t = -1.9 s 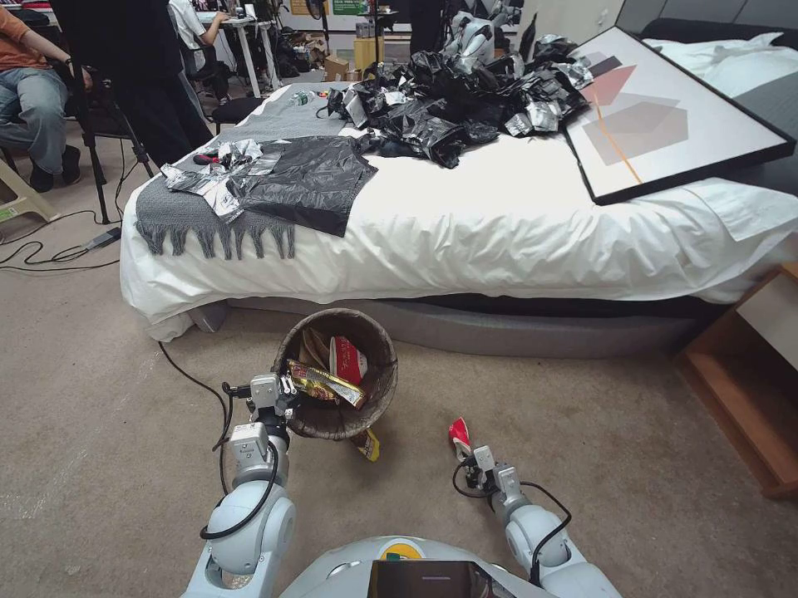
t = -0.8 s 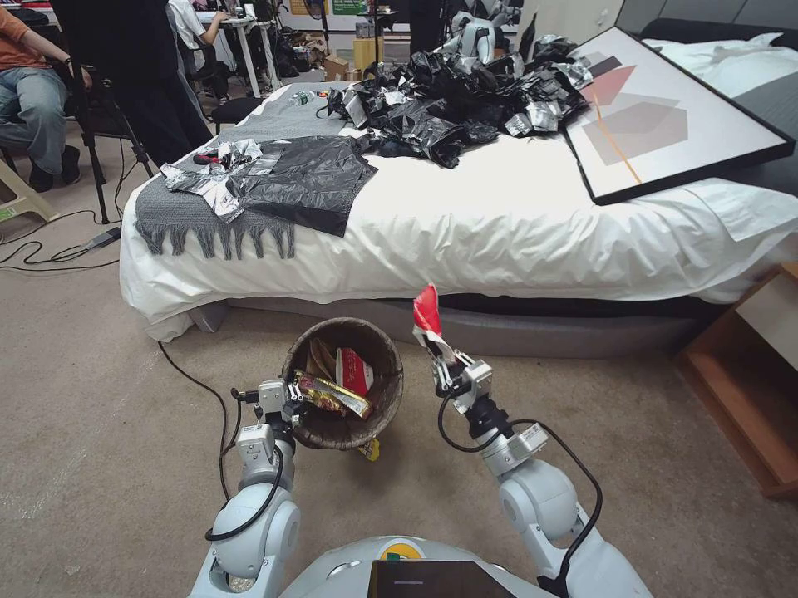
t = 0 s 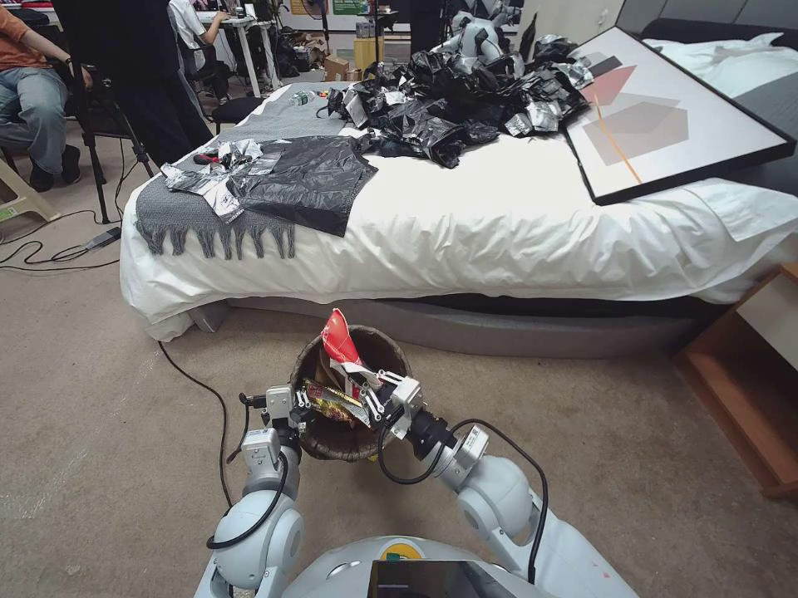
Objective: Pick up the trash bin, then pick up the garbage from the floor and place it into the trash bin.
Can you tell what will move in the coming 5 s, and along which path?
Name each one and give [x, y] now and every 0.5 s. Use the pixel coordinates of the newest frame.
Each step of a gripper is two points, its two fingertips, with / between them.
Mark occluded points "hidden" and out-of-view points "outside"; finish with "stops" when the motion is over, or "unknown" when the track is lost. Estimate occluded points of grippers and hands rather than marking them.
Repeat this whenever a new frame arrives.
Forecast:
brown trash bin: [352, 394] [353, 391] [353, 390] [353, 389] [351, 390] [348, 389] [344, 385] stops
crushed red and white paper cup: [345, 350] [350, 360] [350, 368] [353, 409] [349, 415] [346, 414] [343, 410] stops
yellow snack wrapper: [357, 430] [357, 430] [357, 430] [357, 430] [357, 430] [357, 430] [357, 430] [357, 430] [357, 430] [370, 427] [392, 428]
robot's right gripper: [343, 364]/[341, 366] [347, 376]/[345, 378] [358, 368]/[336, 388] [370, 363]/[332, 401] [372, 360]/[333, 399] [429, 311]/[377, 339] [507, 329]/[451, 337] [516, 358]/[464, 362] [514, 352]/[462, 357] stops

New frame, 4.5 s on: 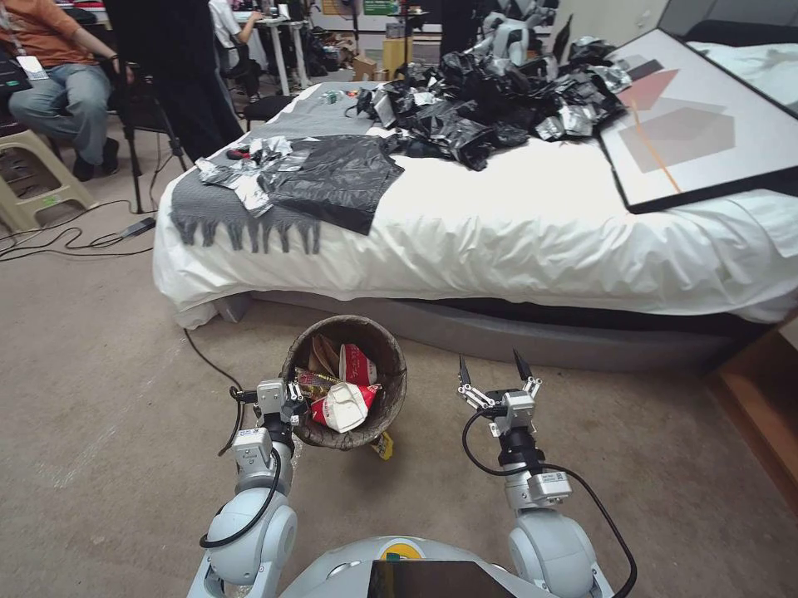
yellow snack wrapper: [370, 427] [392, 428] [414, 429] [428, 430] [428, 430] [428, 430] [428, 430] [428, 430] [432, 431] [436, 432] [437, 426]
robot's right gripper: [512, 352]/[460, 357] [510, 352]/[459, 358] [510, 350]/[459, 356] [508, 348]/[457, 354] [490, 344]/[443, 352] [454, 384]/[417, 393] [448, 399]/[414, 407] [441, 410]/[409, 420] [436, 418]/[416, 424] [431, 426]/[427, 427] [431, 425]/[430, 425]

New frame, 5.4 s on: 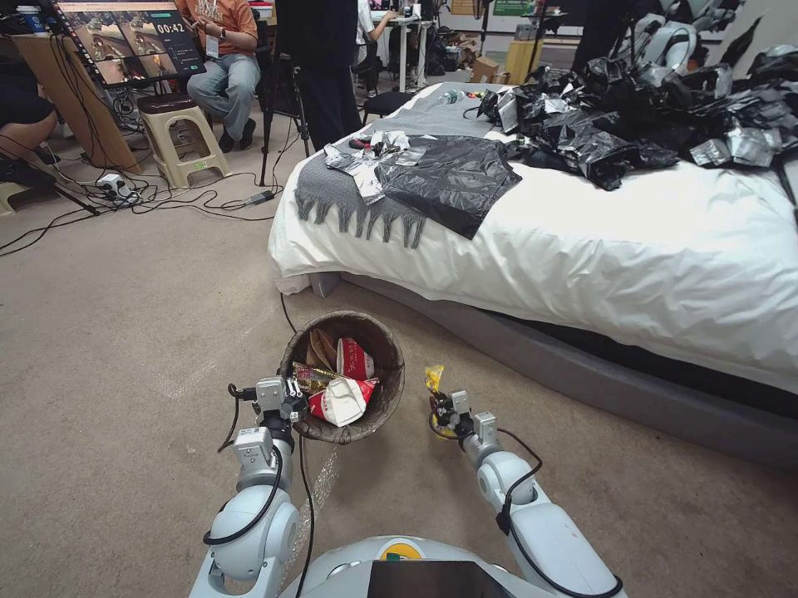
yellow snack wrapper: [439, 401] [410, 338] [356, 357] [329, 366] [337, 363] [343, 369] [357, 380] [363, 387] [370, 394] [377, 400] [381, 398]
robot's right gripper: [432, 392]/[431, 392] [426, 357]/[426, 357] [334, 346]/[333, 346] [323, 366]/[322, 366] [332, 358]/[331, 359] [344, 354]/[323, 375] [357, 351]/[319, 389] [365, 338]/[326, 375] [382, 316]/[341, 353] [397, 297]/[351, 334] [440, 272]/[384, 307]

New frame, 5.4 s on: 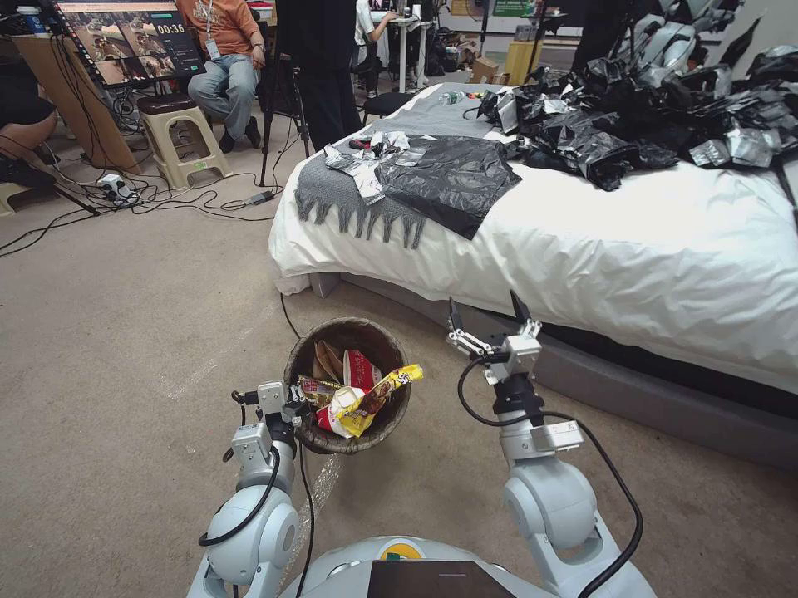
robot's right gripper: [511, 297]/[454, 304] [516, 339]/[464, 342] [514, 340]/[462, 344] [514, 335]/[462, 340] stops

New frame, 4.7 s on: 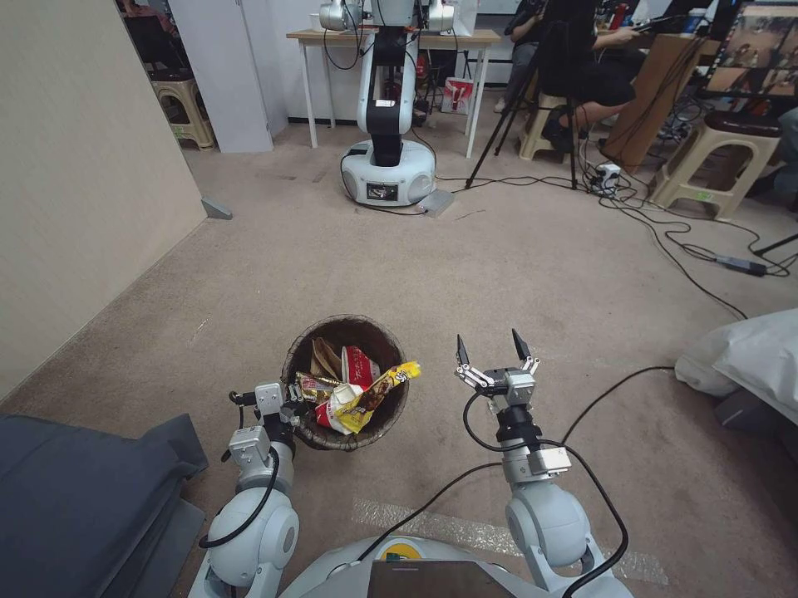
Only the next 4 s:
brown trash bin: [345, 382] [355, 391] [370, 426] [369, 424] [368, 421] stops
crushed red and white paper cup: [344, 407] [355, 416] [372, 452] [372, 448] [372, 444] [373, 440] [375, 431] stops
yellow snack wrapper: [377, 394] [387, 402] [398, 436] [389, 426] [379, 416] [370, 406] stops
robot's left gripper: [295, 367]/[296, 367] [306, 375]/[308, 375] [326, 409]/[327, 408] [327, 415]/[328, 414] [327, 418]/[336, 416] [315, 420]/[346, 410] [310, 408]/[348, 396] [309, 370]/[350, 360] [303, 344]/[350, 346]

